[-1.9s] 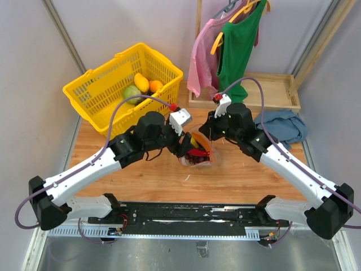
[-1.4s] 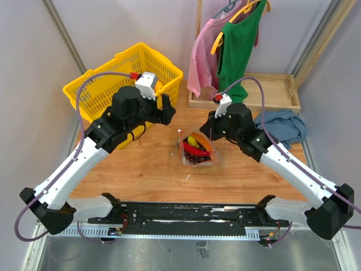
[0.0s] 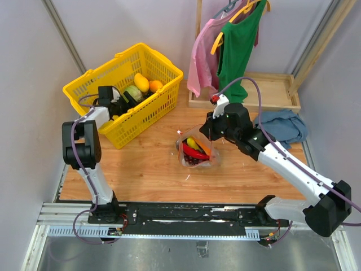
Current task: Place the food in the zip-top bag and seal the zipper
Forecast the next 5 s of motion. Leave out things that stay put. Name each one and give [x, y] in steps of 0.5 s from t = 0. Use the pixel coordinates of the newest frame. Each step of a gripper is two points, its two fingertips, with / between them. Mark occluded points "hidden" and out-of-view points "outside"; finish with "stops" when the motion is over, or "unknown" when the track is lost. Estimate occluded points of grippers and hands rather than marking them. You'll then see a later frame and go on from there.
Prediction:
bunch of red berries with green leaves: hidden hidden hidden hidden [135, 98] [140, 91] [161, 101] [185, 133] [193, 143] stops
robot's left gripper: [136, 117]/[144, 108] [144, 118]/[150, 110] [148, 113]/[149, 111] [145, 101]/[145, 101] [133, 94]/[133, 94] [125, 78]/[125, 78] [156, 90]/[156, 90] [182, 127]/[182, 127] [190, 137]/[190, 137] [193, 132]/[194, 132] [186, 136]/[189, 135]

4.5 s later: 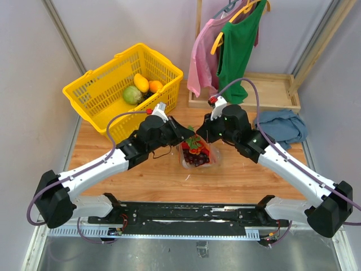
robot's left gripper: [193, 132]/[194, 132] [185, 136]/[189, 134] [183, 131]/[193, 129] [172, 141]/[182, 140] [179, 147]/[179, 147] [181, 141]/[181, 141] [177, 139]/[177, 139] [179, 136]/[179, 136] [179, 135]/[181, 134] [164, 122]/[174, 124] [168, 132]/[175, 141]
robot's right gripper: [196, 132]/[196, 132] [198, 131]/[198, 131] [199, 131]/[199, 131] [200, 130]/[200, 130] [202, 129]/[202, 129] [202, 127]/[203, 127] [199, 129]/[208, 124] [205, 148]/[219, 141] [209, 148]/[209, 148] [214, 131]/[214, 131] [215, 127]/[215, 127]

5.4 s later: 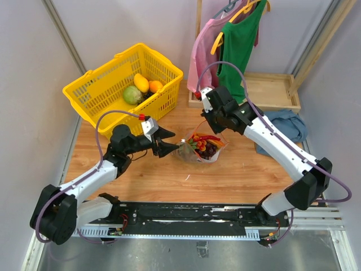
clear zip-top bag with orange zipper: [201, 145] [201, 146] [199, 148] [195, 151] [190, 155] [186, 159] [185, 158] [183, 157] [182, 153] [182, 150] [189, 153]
bunch of red berries with green leaves: [196, 144] [196, 145] [193, 147] [189, 149] [185, 152] [182, 154] [180, 154] [178, 153] [176, 149] [174, 146] [179, 150]
robot's left gripper: [175, 136]/[179, 146] [186, 141]/[187, 148] [183, 145]/[183, 145] [180, 141]/[180, 141] [178, 143]/[178, 143] [178, 145]/[178, 145] [178, 144]/[178, 144] [175, 142]/[175, 142] [168, 135]/[168, 135] [162, 133]/[162, 133] [166, 140]/[166, 140]
robot's right gripper: [213, 127]/[213, 127] [212, 127]/[212, 127] [210, 128]/[214, 126] [192, 143]/[199, 129] [177, 149]/[177, 135] [175, 144]/[175, 141] [176, 142]/[176, 140] [186, 140]/[186, 139] [197, 139]/[198, 138] [217, 138]/[218, 137] [226, 137]/[227, 137]

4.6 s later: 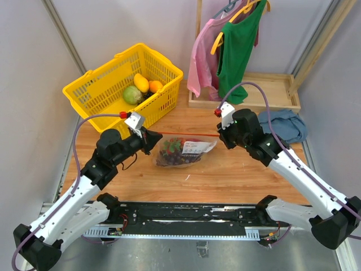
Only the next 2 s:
clear zip-top bag with orange zipper: [182, 150] [191, 154] [192, 127] [193, 141] [195, 151]
bunch of red berries with green leaves: [173, 146] [180, 151] [183, 126] [184, 140] [188, 159]
robot's left gripper: [161, 134]/[161, 134] [168, 140]/[168, 140] [177, 116]/[177, 116] [175, 146]/[176, 147] [150, 131]/[161, 139]
robot's right gripper: [221, 137]/[222, 136] [227, 137]/[229, 136] [228, 119]/[230, 118] [222, 148]/[223, 147] [237, 137]/[258, 130]

